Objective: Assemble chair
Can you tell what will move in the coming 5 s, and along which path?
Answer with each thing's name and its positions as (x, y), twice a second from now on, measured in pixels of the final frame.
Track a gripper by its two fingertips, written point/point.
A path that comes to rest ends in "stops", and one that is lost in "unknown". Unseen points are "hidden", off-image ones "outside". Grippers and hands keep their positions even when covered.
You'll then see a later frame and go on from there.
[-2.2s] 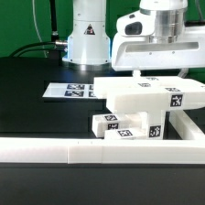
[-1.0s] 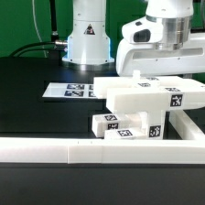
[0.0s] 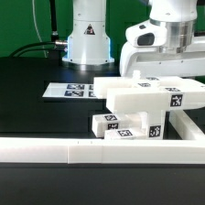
white cube nut with markers: hidden hidden hidden hidden hidden hidden hidden hidden hidden (155, 66) (152, 59)
gripper: (151, 96)/(180, 94) (155, 97)/(183, 95) (154, 99)/(182, 97) (156, 101)/(184, 99) (153, 104)/(181, 102) (153, 104)/(181, 103) (160, 104)/(173, 103) (159, 103)/(171, 102) (153, 75)/(165, 74) (151, 71)/(165, 70) (141, 50)/(155, 48)

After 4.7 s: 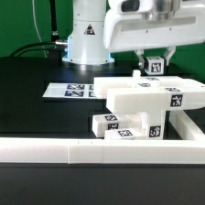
white cube nut with markers: (155, 66) (151, 54) (153, 45) (156, 46) (157, 53) (157, 60) (156, 67) (155, 74) (154, 76) stops
gripper: (147, 65)/(160, 63) (141, 52)/(155, 50) (146, 45)/(161, 42) (146, 47)/(161, 44) (148, 54)/(163, 50) (148, 67)/(160, 63) (148, 73)/(160, 69) (145, 78)/(157, 73) (143, 81)/(158, 75) (136, 83)/(163, 73) (133, 64)/(162, 54)

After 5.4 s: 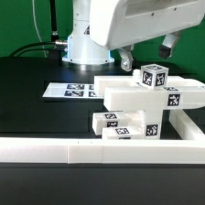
gripper: (132, 67)/(161, 57) (131, 69)/(158, 58) (126, 67)/(154, 56) (120, 67)/(151, 61) (125, 55)/(157, 51) (132, 56)/(164, 52) (147, 66)/(177, 61) (140, 74)/(170, 68) (148, 75)/(161, 72) (147, 74)/(162, 72) (143, 74)/(161, 74)

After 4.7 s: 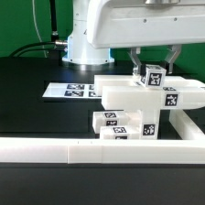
white cube nut with markers: (153, 77) (152, 77) (151, 77) (154, 77) (156, 78) (156, 78) (156, 78) (156, 78) (157, 78) stops
white chair assembly: (143, 102) (143, 102) (143, 102) (145, 104) (146, 104) (146, 104) (146, 104) (146, 104) (147, 104) stops
gripper: (145, 74)/(161, 73) (143, 74)/(161, 74) (145, 73)/(161, 75) (149, 74)/(161, 76) (146, 72)/(170, 77) (139, 74)/(177, 76) (136, 76)/(179, 75) (138, 80)/(177, 77) (149, 80)/(167, 78) (150, 79)/(168, 78) (151, 78)/(169, 79)

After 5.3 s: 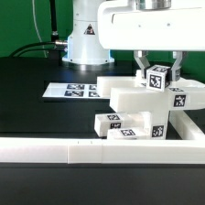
white cube nut with markers: (159, 78) (158, 79) (159, 79) (160, 80) (160, 80) (160, 80) (159, 80) (159, 79) (161, 80) (163, 80) (165, 80)
white chair assembly: (149, 104) (149, 105) (150, 105) (150, 105) (150, 105) (150, 105) (150, 105) (150, 105) (151, 104) (153, 105) (155, 105)
gripper: (152, 78)/(169, 79) (153, 79)/(166, 81) (151, 78)/(170, 82) (142, 79)/(177, 82) (139, 80)/(182, 79) (142, 84)/(181, 80) (146, 84)/(169, 81) (150, 84)/(165, 82) (152, 83)/(169, 82) (157, 82)/(173, 83) (154, 81)/(180, 84)

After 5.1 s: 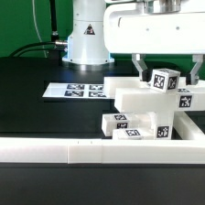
white cube nut with markers: (165, 80) (165, 80) (165, 80) (165, 81) (166, 81) (167, 81) (170, 81) (172, 81) (173, 81) stops
white chair assembly: (155, 105) (155, 105) (155, 105) (155, 105) (155, 105) (157, 105) (161, 106) (164, 106) stops
gripper: (150, 81)/(186, 83) (148, 84)/(190, 81) (148, 86)/(184, 81) (152, 86)/(177, 82) (157, 85)/(173, 83) (159, 85)/(177, 85) (161, 84)/(178, 85) (166, 84)/(180, 86) (159, 80)/(197, 84) (155, 83)/(198, 82) (156, 84)/(197, 80)

